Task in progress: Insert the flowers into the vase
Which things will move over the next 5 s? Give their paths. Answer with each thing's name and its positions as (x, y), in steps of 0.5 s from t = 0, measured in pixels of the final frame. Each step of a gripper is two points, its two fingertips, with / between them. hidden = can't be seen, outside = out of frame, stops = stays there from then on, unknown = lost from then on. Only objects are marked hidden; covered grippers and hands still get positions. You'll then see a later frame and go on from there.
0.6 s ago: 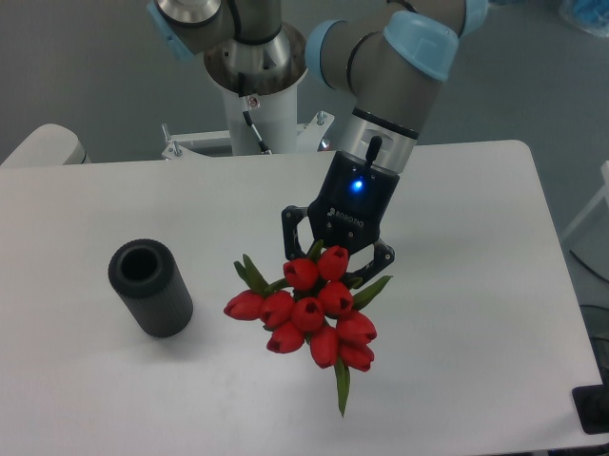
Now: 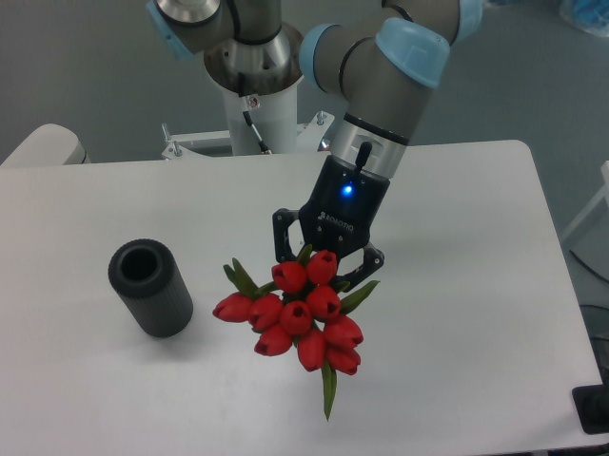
red tulip bouquet: (299, 314) (245, 291) (190, 268) (136, 244) (88, 205) (61, 198) (51, 207) (57, 234) (67, 245) (74, 251) (81, 256)
gripper: (309, 312)/(283, 300) (310, 313)/(284, 301) (232, 308)/(209, 291) (156, 267)/(135, 247) (114, 223)/(95, 203) (84, 226)/(69, 205) (78, 234)/(64, 213) (84, 254)/(71, 233) (92, 261)/(81, 241) (100, 265)/(89, 246) (106, 269)/(95, 250)

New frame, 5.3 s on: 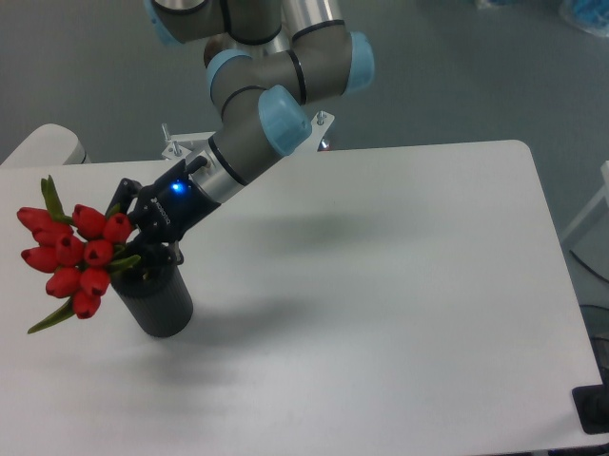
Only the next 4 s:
red tulip bouquet: (85, 259) (96, 266) (113, 268) (118, 262) stops
gripper: (107, 270)/(96, 251) (117, 277)/(106, 258) (129, 283)/(113, 256) (147, 291)/(117, 243) (161, 291)/(127, 241) (212, 288)/(173, 245) (315, 277)/(264, 244) (396, 255)/(337, 232) (444, 228)/(390, 206)

